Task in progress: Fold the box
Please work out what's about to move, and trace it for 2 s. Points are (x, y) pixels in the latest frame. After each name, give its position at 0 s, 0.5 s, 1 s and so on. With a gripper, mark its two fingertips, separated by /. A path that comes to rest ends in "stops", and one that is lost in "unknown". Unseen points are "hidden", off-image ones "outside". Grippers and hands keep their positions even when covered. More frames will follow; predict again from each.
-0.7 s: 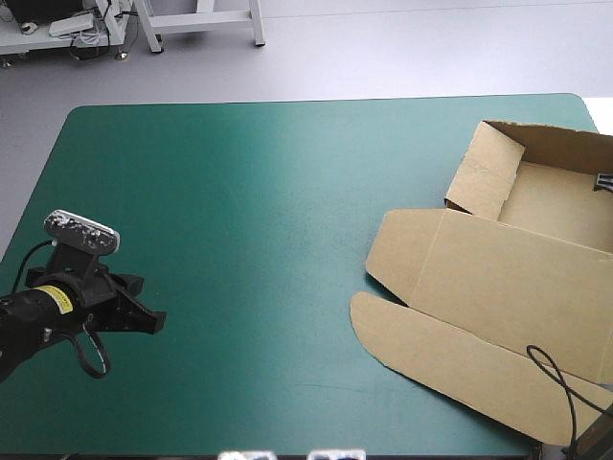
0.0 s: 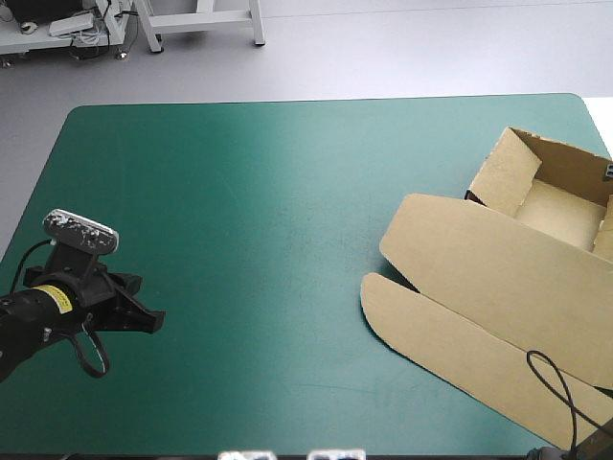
left gripper: (141, 279)/(163, 318) (145, 281)/(166, 323) (142, 312)/(161, 363) (140, 344)/(157, 404) (138, 368)/(153, 436)
right gripper: (604, 178)/(608, 168) (534, 174)/(537, 163) (514, 250)/(525, 231) (495, 329)/(515, 300) (481, 389)/(508, 353)

